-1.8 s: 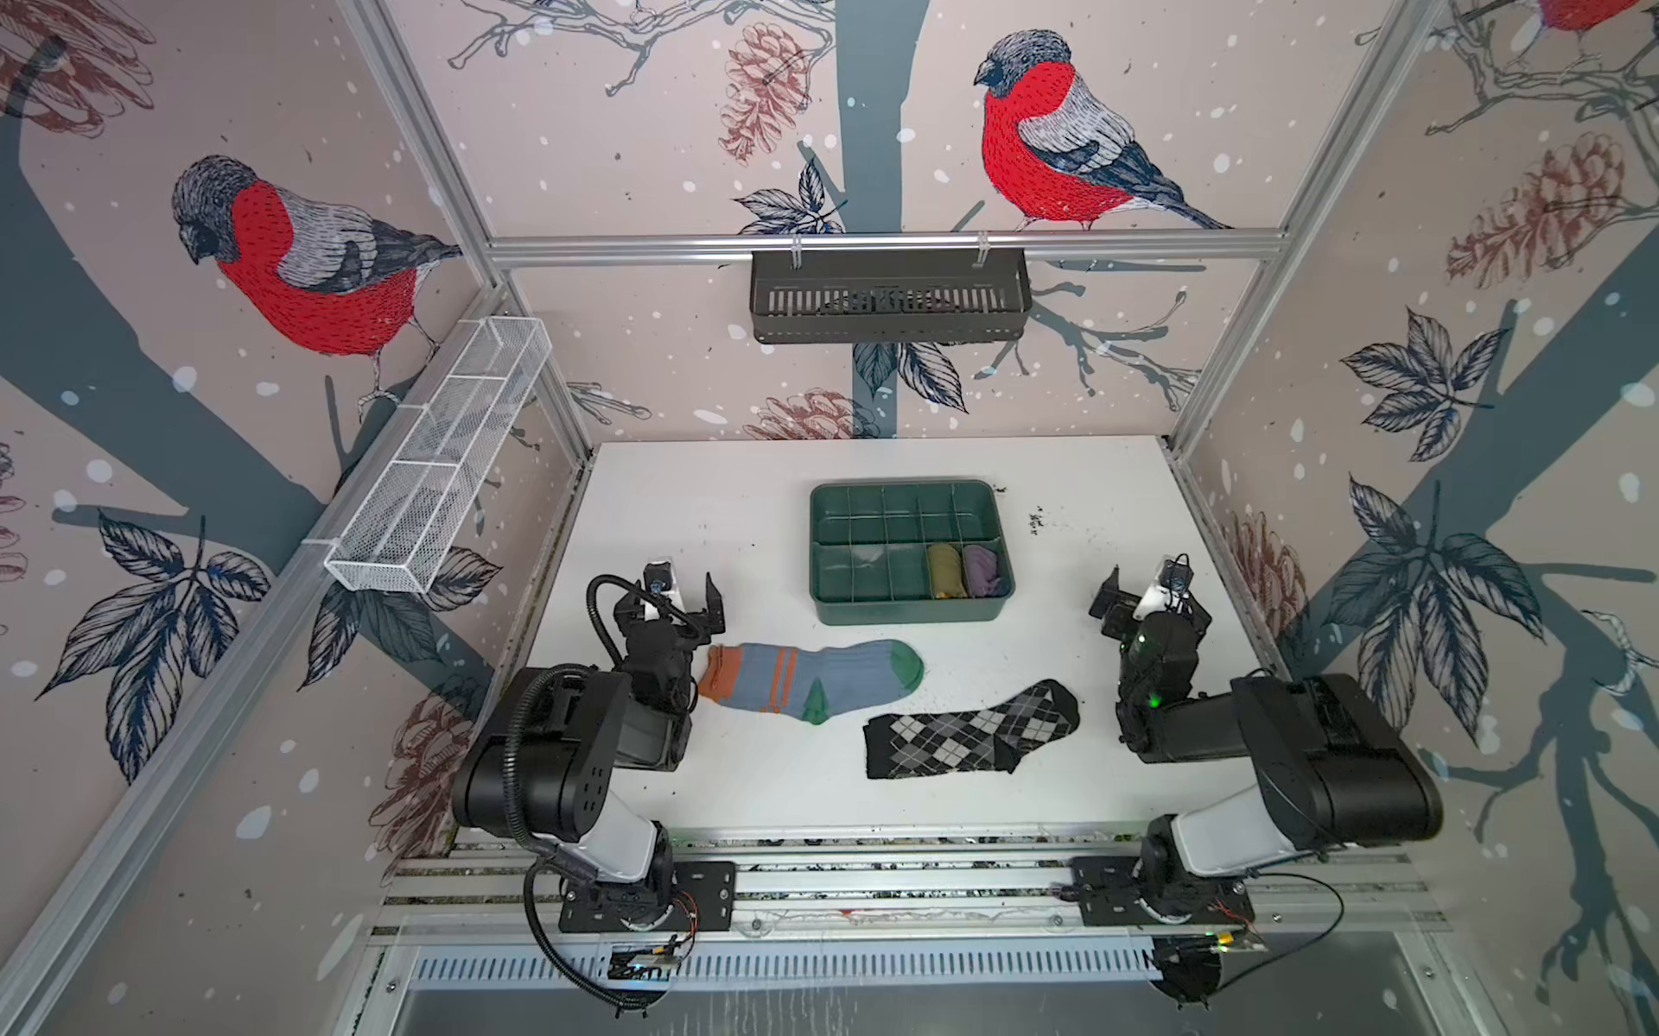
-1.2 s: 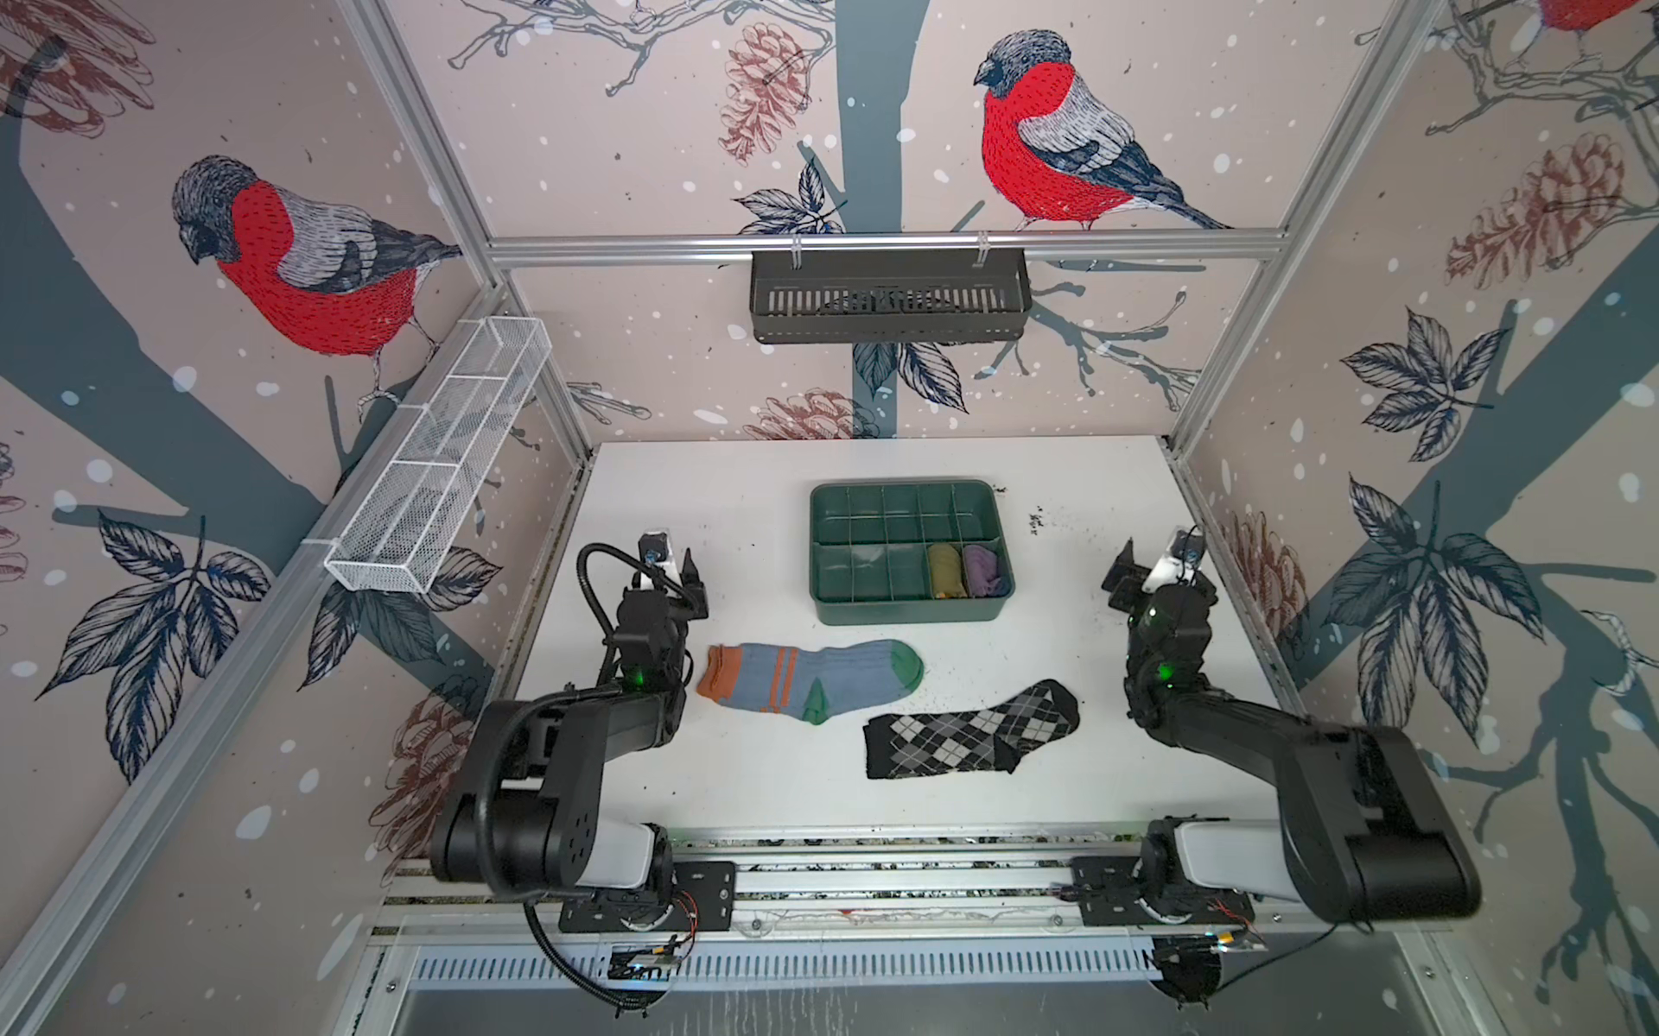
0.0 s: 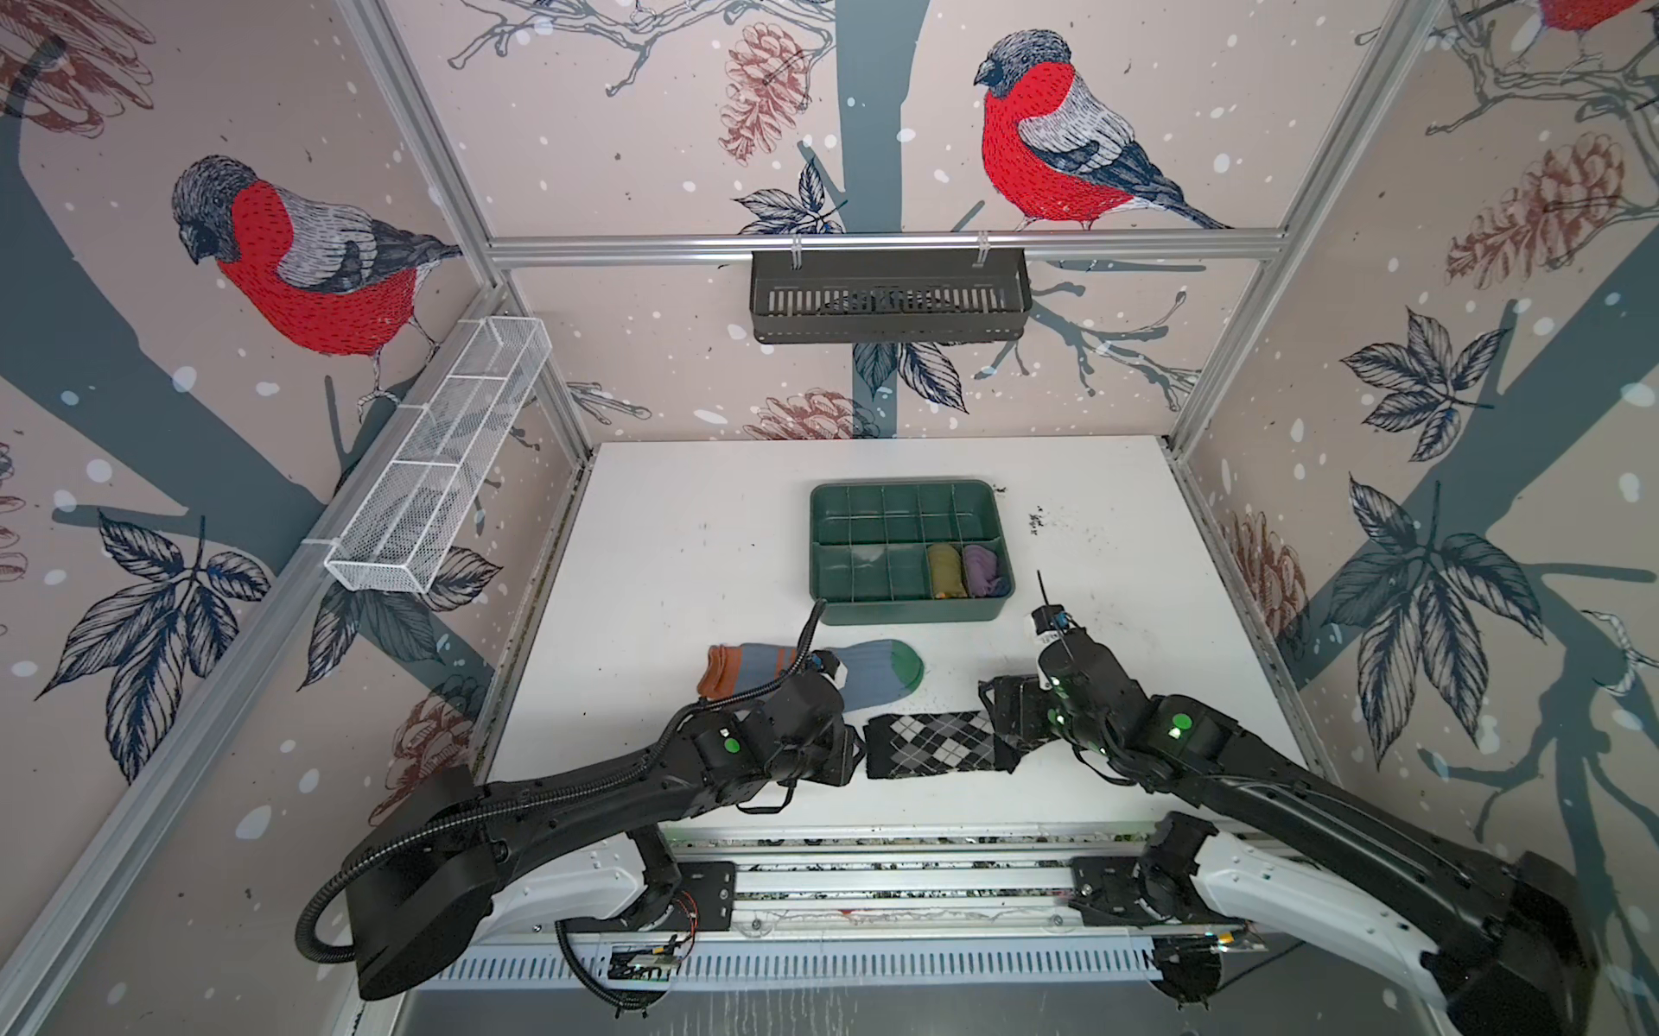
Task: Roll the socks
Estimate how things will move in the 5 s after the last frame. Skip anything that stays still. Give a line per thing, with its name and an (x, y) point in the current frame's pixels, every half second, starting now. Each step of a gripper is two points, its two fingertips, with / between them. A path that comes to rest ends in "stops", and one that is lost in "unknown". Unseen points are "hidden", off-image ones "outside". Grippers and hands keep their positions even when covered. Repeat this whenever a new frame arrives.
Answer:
robot's left gripper: (840, 745)/(863, 749) (860, 768)/(883, 772) (869, 764)/(888, 766) (877, 761)/(884, 762) (884, 759)/(884, 759) (888, 744)/(888, 744) (891, 738)/(891, 738) (932, 743)/(932, 743) (951, 757)/(951, 757) stops
robot's right gripper: (980, 692)/(1032, 689) (975, 706)/(1024, 703) (974, 710)/(1018, 707) (978, 714)/(992, 713) (973, 726)/(985, 725) (972, 734)/(977, 734) (946, 736)/(949, 736) (949, 730)/(955, 730) (969, 712)/(972, 713) stops

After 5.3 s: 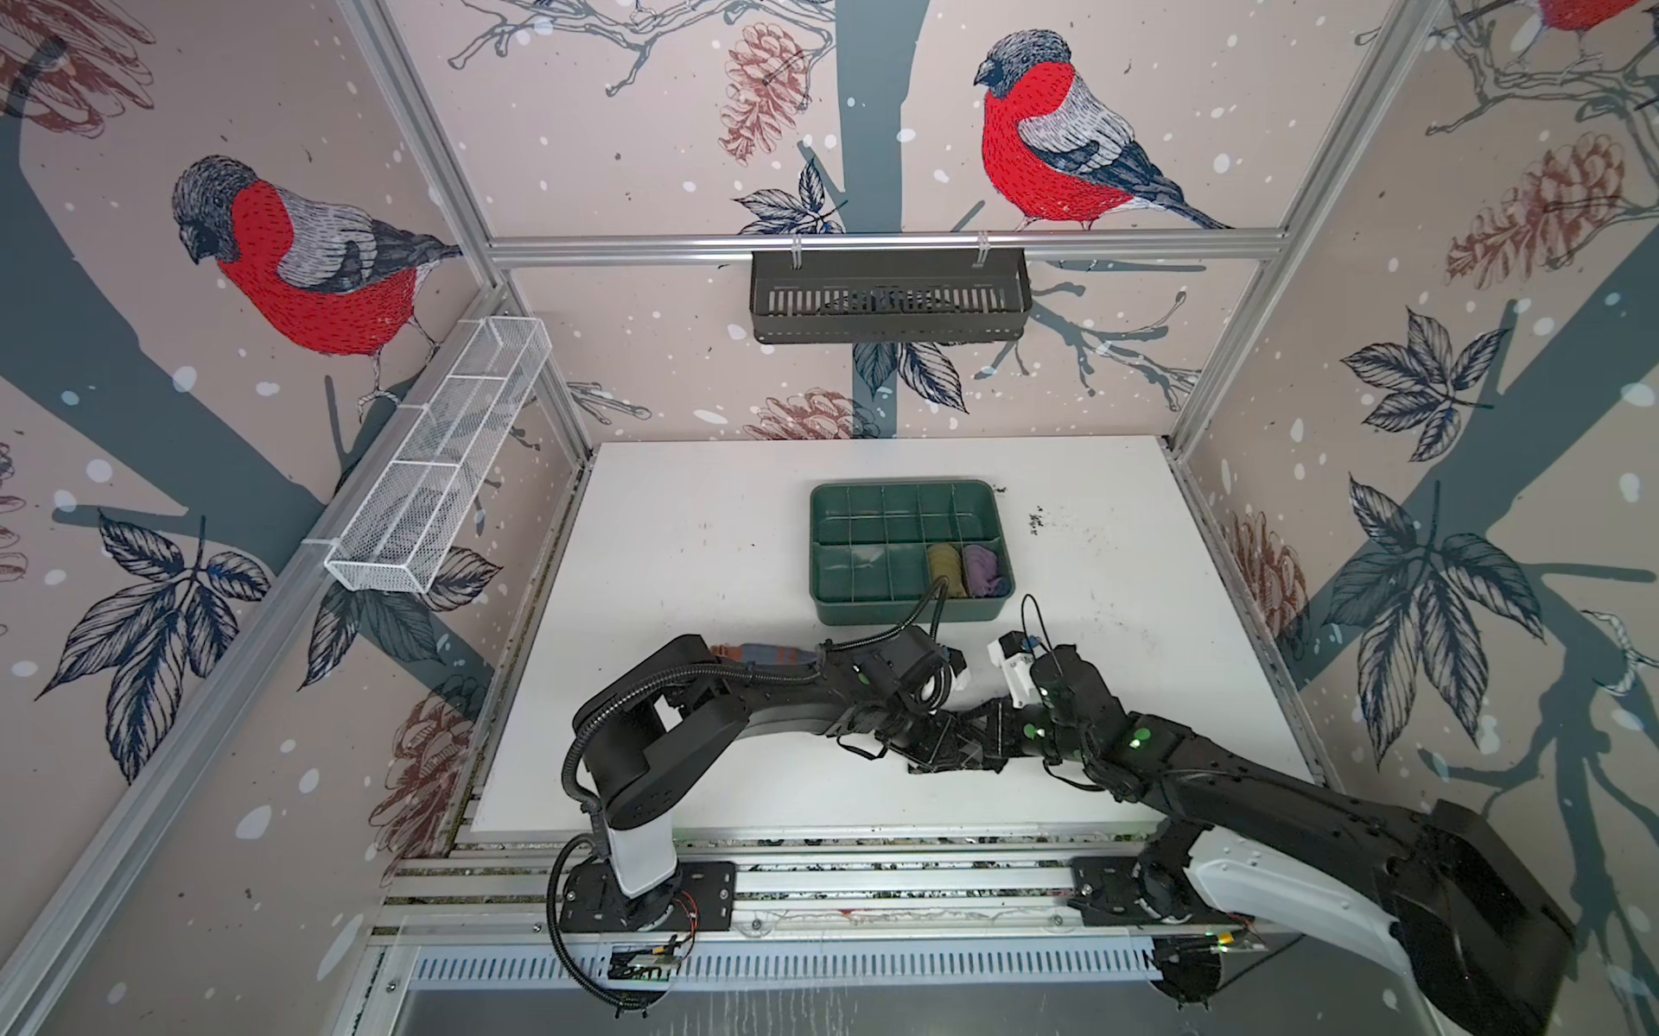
robot's left gripper: (952, 757)/(957, 759) (957, 759)/(961, 761) (956, 759)/(960, 760) (953, 748)/(960, 751) (935, 744)/(939, 746) (934, 745)/(938, 746) (938, 740)/(943, 742) (922, 732)/(938, 737) (904, 733)/(923, 738) (914, 735)/(931, 739) (924, 736)/(936, 738)

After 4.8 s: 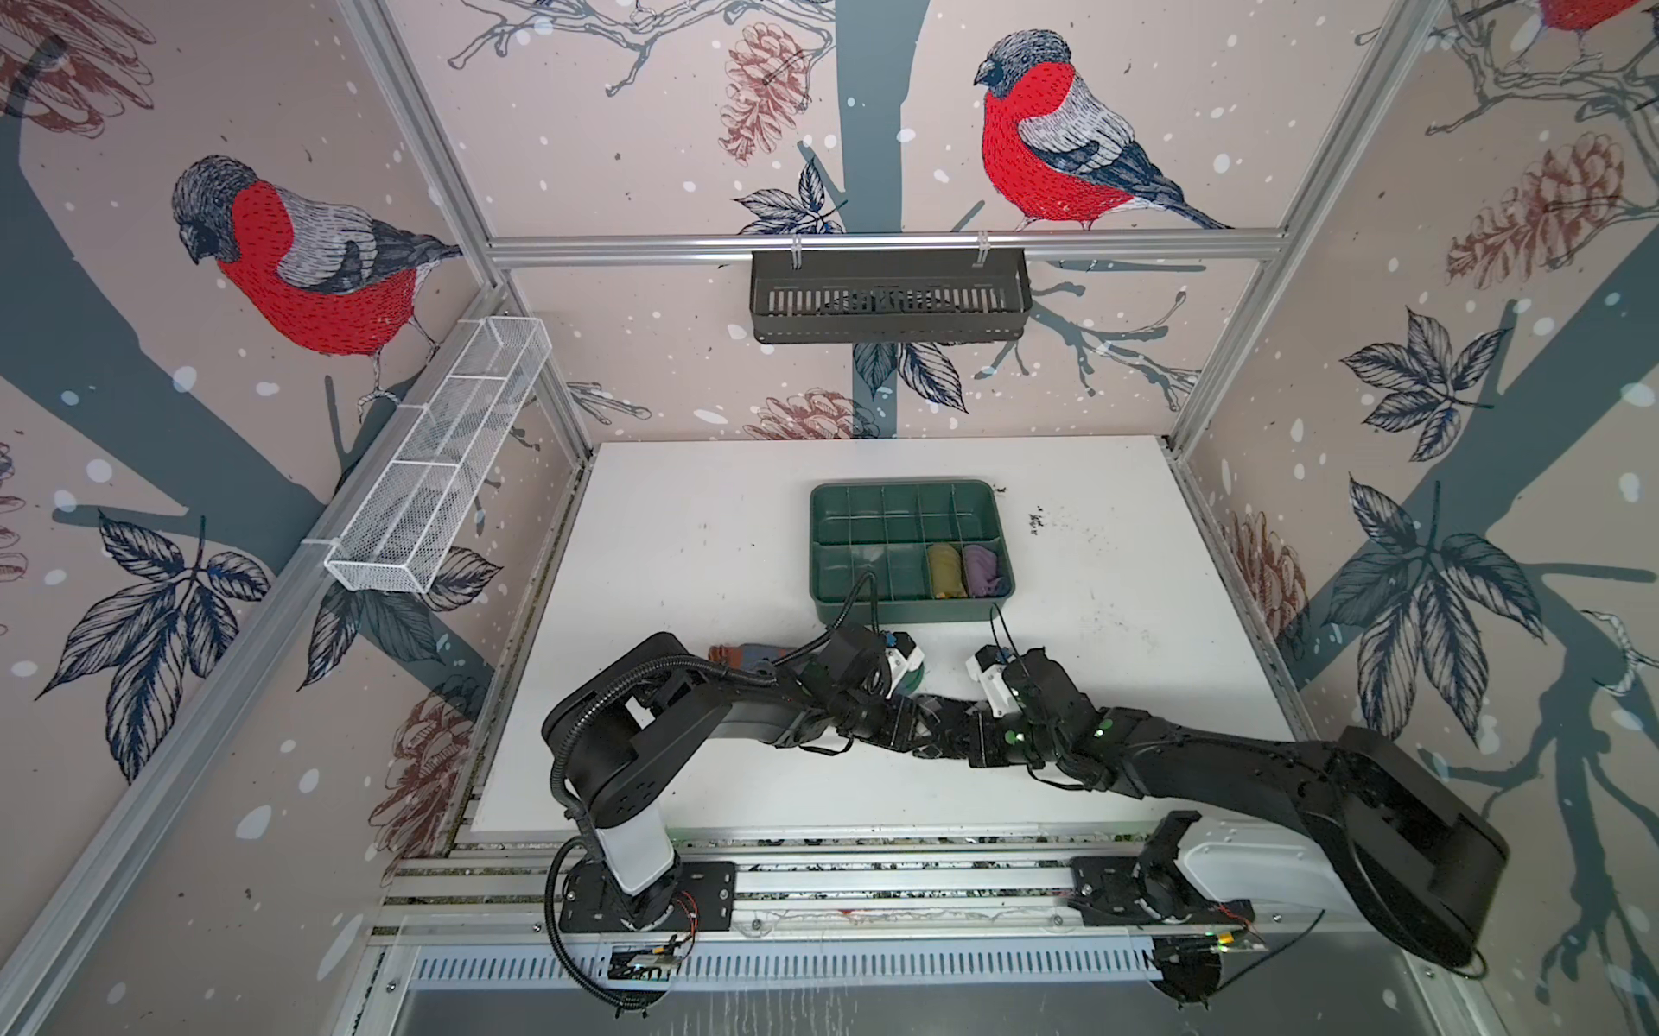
robot's left gripper: (921, 734)/(937, 738) (931, 740)/(931, 740) (922, 731)/(923, 731) (895, 724)/(896, 725) (883, 713)/(885, 713) (885, 714)/(887, 715) (896, 715)/(898, 716) (897, 713)/(898, 714) (907, 720)/(914, 724) (929, 721)/(934, 724) (931, 723)/(936, 725)
robot's right gripper: (949, 739)/(949, 739) (949, 738)/(949, 738) (951, 711)/(960, 712) (969, 725)/(971, 725) (950, 737)/(951, 737) (942, 728)/(943, 728) (934, 738)/(935, 738) (928, 722)/(928, 722) (922, 715)/(922, 715) (932, 719)/(932, 719) (942, 714)/(944, 714)

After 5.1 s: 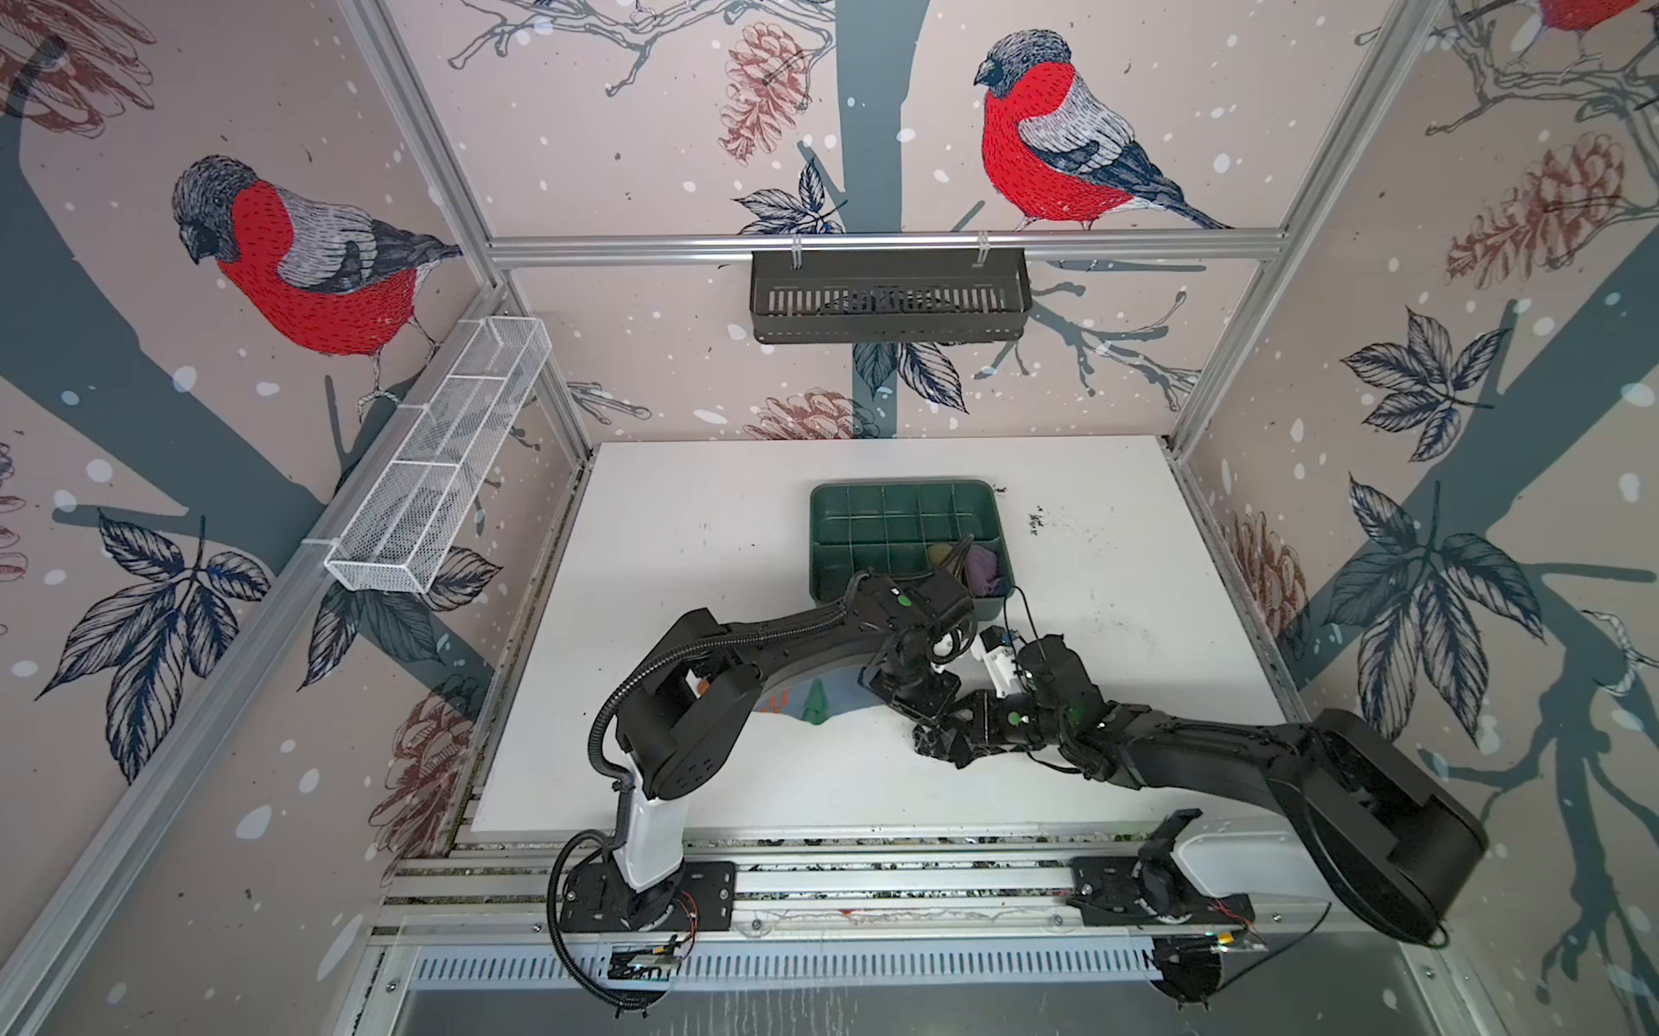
robot's left gripper: (931, 722)/(936, 725) (940, 717)/(945, 720) (952, 719)/(959, 724) (968, 722)/(975, 726) (962, 724)/(967, 727) (943, 714)/(948, 716) (935, 704)/(941, 708) (941, 704)/(946, 708) (936, 701)/(941, 705) (938, 709)/(946, 716) (952, 722)/(962, 729)
robot's right gripper: (943, 713)/(944, 713) (959, 715)/(960, 715) (970, 717)/(970, 717) (975, 714)/(975, 714) (988, 699)/(989, 699) (1006, 729)/(1006, 729) (985, 729)/(985, 729) (980, 726)/(981, 726) (972, 715)/(972, 715) (957, 709)/(957, 709) (956, 707)/(956, 707)

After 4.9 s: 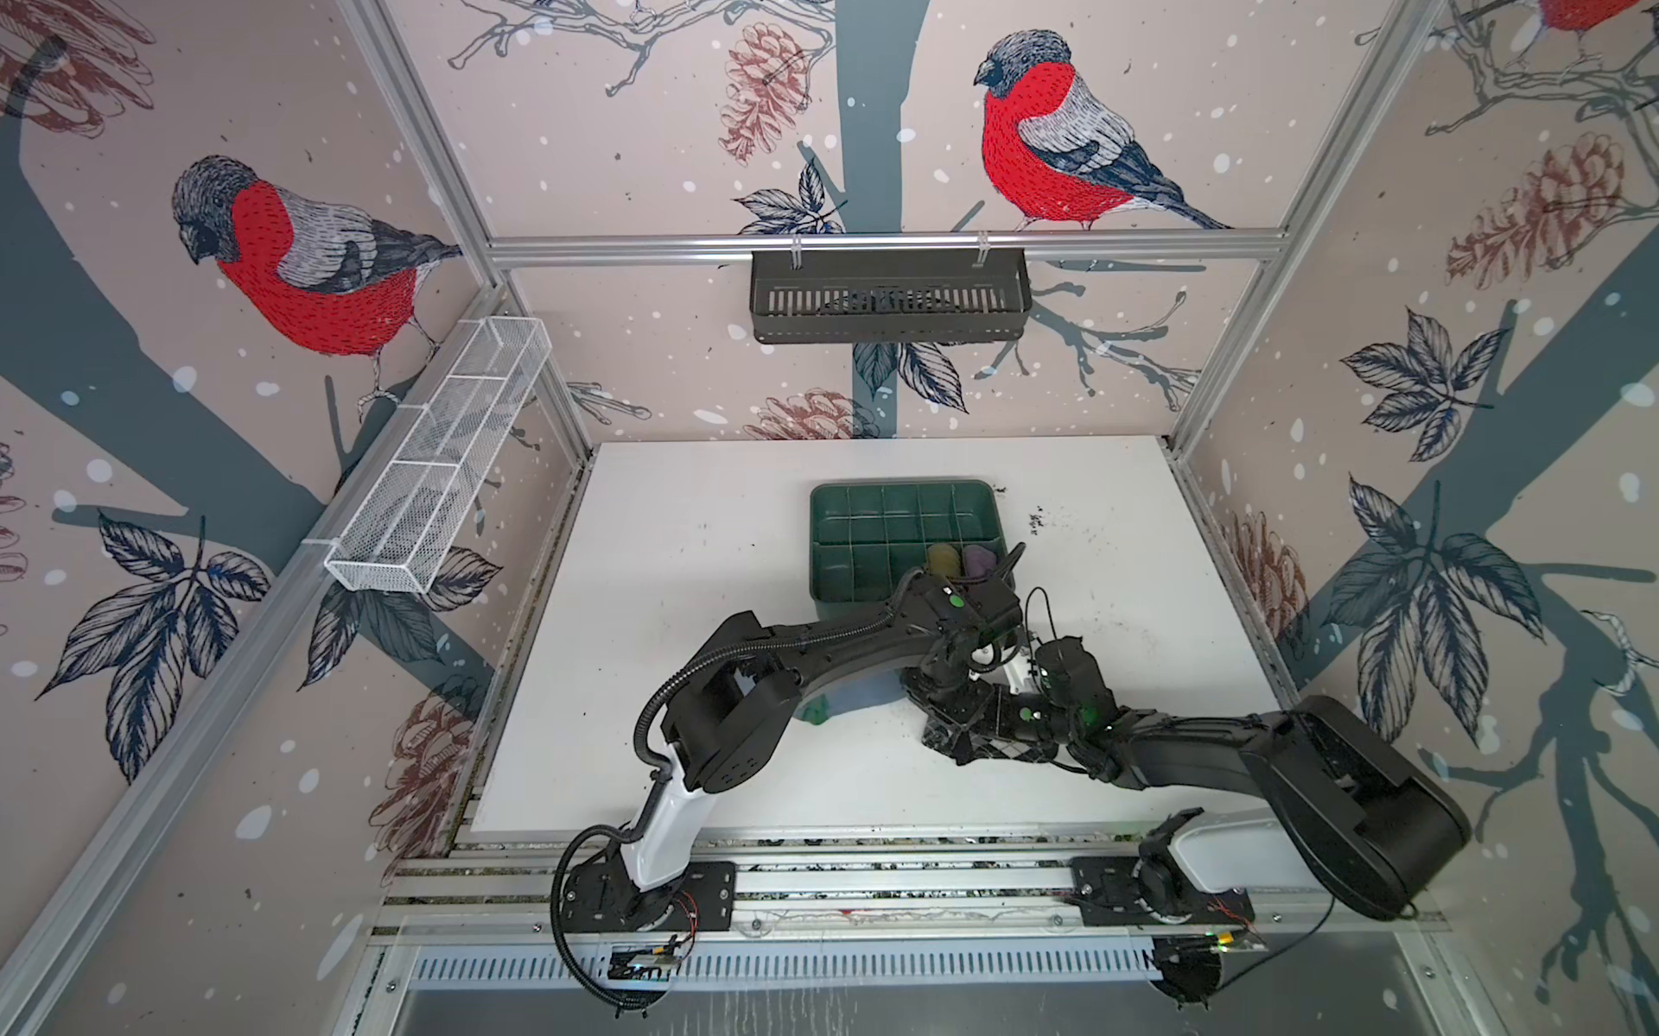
robot's left gripper: (948, 722)/(958, 729) (958, 726)/(967, 731) (959, 724)/(967, 729) (964, 721)/(973, 726) (974, 730)/(984, 736) (983, 736)/(993, 743) (981, 733)/(991, 739) (983, 732)/(995, 737) (984, 729)/(996, 734) stops
robot's right gripper: (954, 706)/(954, 706) (961, 707)/(967, 709) (983, 700)/(984, 700) (1000, 725)/(1000, 725) (995, 728)/(995, 728) (996, 726)/(996, 726) (999, 721)/(1003, 723) (1004, 709)/(1004, 710) stops

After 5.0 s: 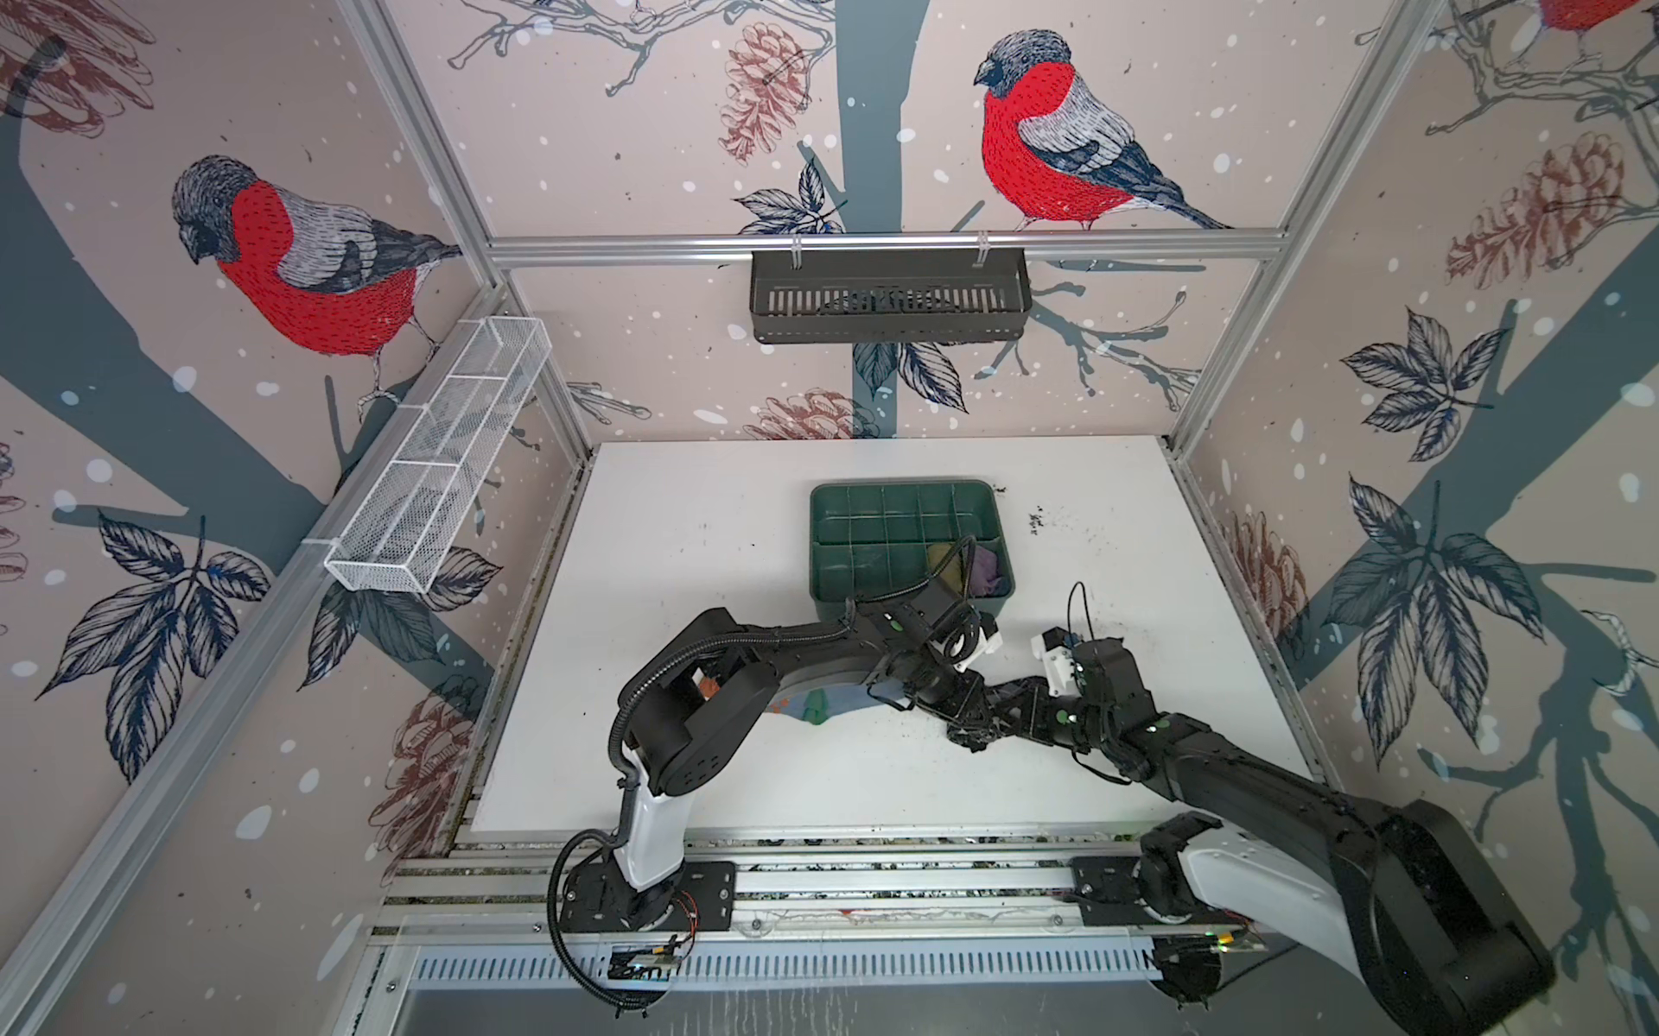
robot's right gripper: (997, 706)/(997, 706) (993, 692)/(996, 693) (997, 707)/(1005, 710) (996, 697)/(1007, 702) (992, 694)/(1002, 698) (990, 688)/(990, 688) (983, 678)/(983, 678) (972, 671)/(983, 675) (984, 682)/(985, 682) (981, 693)/(981, 693) (979, 700)/(979, 700)

